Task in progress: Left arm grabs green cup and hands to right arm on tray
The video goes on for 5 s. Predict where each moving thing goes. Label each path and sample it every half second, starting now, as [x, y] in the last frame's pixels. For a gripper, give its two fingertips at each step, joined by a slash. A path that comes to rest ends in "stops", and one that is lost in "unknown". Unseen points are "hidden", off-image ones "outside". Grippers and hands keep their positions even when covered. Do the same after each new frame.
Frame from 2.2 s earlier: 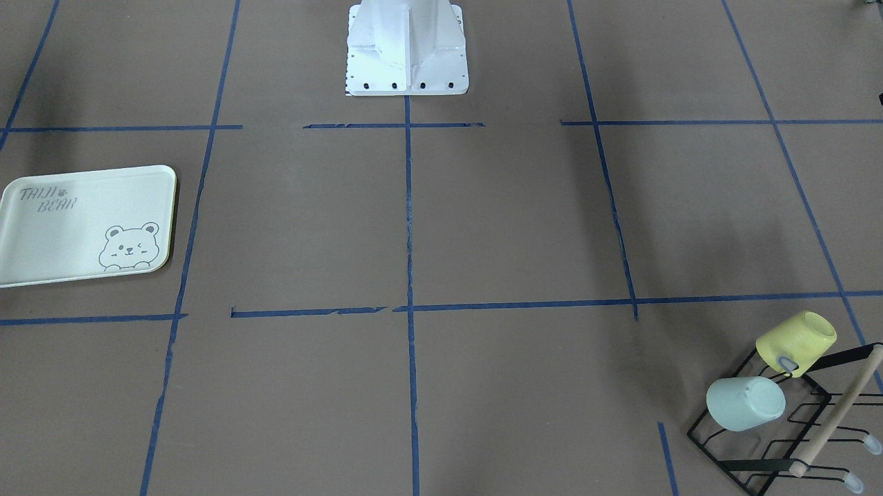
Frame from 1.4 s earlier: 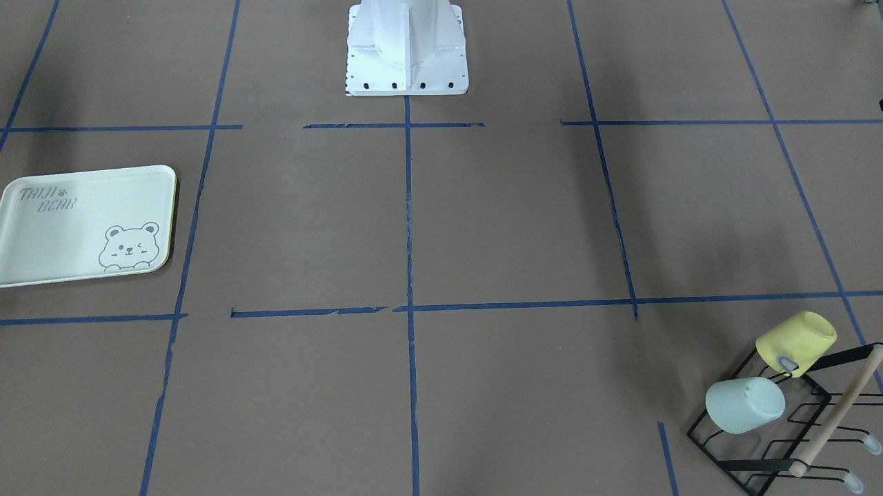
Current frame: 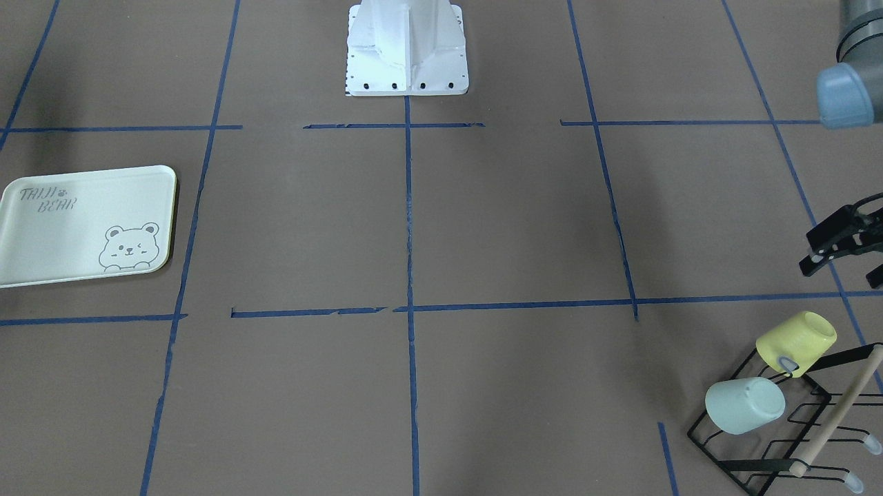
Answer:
pale green cup: [745, 404] [745, 404] [745, 404] [745, 404] [746, 404] [755, 407] [765, 410] [775, 400] [785, 359] [729, 313] [635, 264]
robot's left gripper: [868, 284]/[806, 272] [831, 366]/[762, 358] [810, 408]/[744, 404] [792, 408]/[729, 405] [782, 403]/[721, 400] [782, 402]/[721, 400] [776, 405]/[730, 404] [818, 405]/[775, 405] [838, 356]/[796, 354] [747, 324]/[716, 325] [640, 275]/[618, 276]
robot's right gripper: outside outside outside outside outside outside outside outside outside outside [34, 176]/outside

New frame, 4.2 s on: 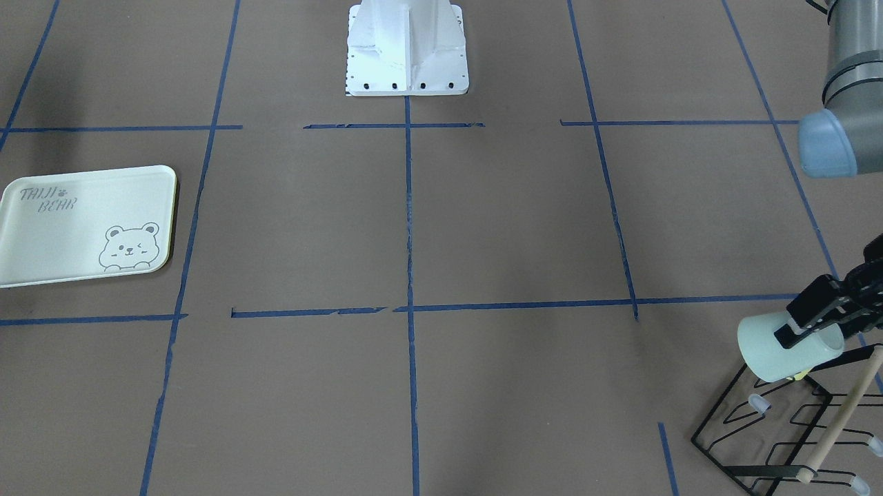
pale green cup: [789, 344] [695, 295] [601, 246] [517, 196] [467, 145] [438, 112] [427, 94] [416, 76] [409, 65] stops
robot's left gripper: [821, 342]/[782, 342] [713, 312]/[686, 314] [605, 250]/[585, 250] [535, 196]/[518, 192] [483, 148]/[469, 137] [446, 104]/[434, 85] [430, 83]/[422, 64] [426, 82]/[418, 63] [425, 80]/[417, 60] stops
robot's right gripper: outside outside [76, 172]/[33, 191] [187, 129]/[159, 160] [287, 82]/[264, 125] [327, 47]/[311, 99] [344, 16]/[338, 73] [367, 1]/[362, 61] outside/[375, 57] [384, 2]/[379, 60] [387, 6]/[381, 60]

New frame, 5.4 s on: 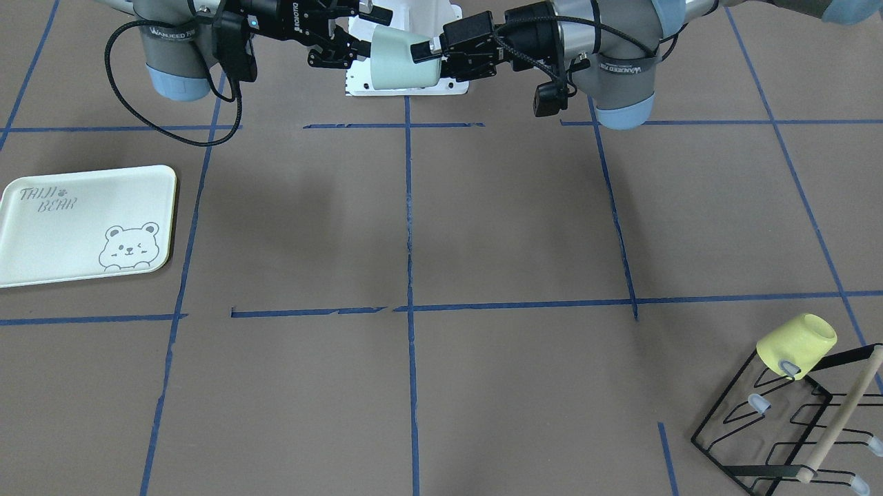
pale green cup: [404, 58] [403, 58] [401, 58] [399, 59] [399, 60] [397, 63] [395, 67] [352, 119] [302, 179] [221, 225] [95, 238]
robot's left gripper: [420, 72]/[412, 54] [417, 70]/[409, 52] [415, 71]/[407, 53] [414, 71]/[406, 54] [415, 72]/[407, 53] [421, 76]/[411, 52] [427, 120]/[418, 102] [463, 198]/[444, 192] [539, 241]/[501, 246] [656, 233]/[600, 234] [816, 205]/[754, 197]
robot's right gripper: [392, 21]/[387, 55] [392, 26]/[388, 55] [392, 26]/[389, 55] [393, 31]/[390, 53] [393, 41]/[392, 50] [392, 46]/[392, 48] [391, 47]/[391, 48] [379, 94]/[378, 95] [326, 178]/[325, 179] [206, 234]/[204, 234] [80, 230]/[78, 231]

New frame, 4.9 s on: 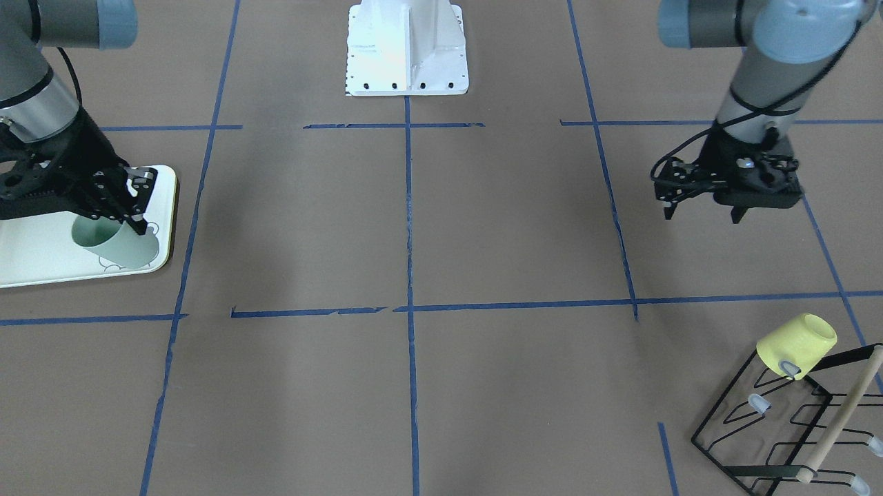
pale green cup: [116, 241] [29, 226] [12, 218] [12, 213] [44, 214] [59, 214] stops
robot's left gripper: [775, 212]/[713, 206] outside/[858, 159] outside outside outside stops
robot's right gripper: [107, 232]/[105, 232] [33, 218]/[31, 219] [8, 202]/[6, 202] [30, 218]/[28, 218] [74, 219]/[73, 219] [78, 212]/[71, 212] [81, 198]/[37, 201] outside outside outside outside

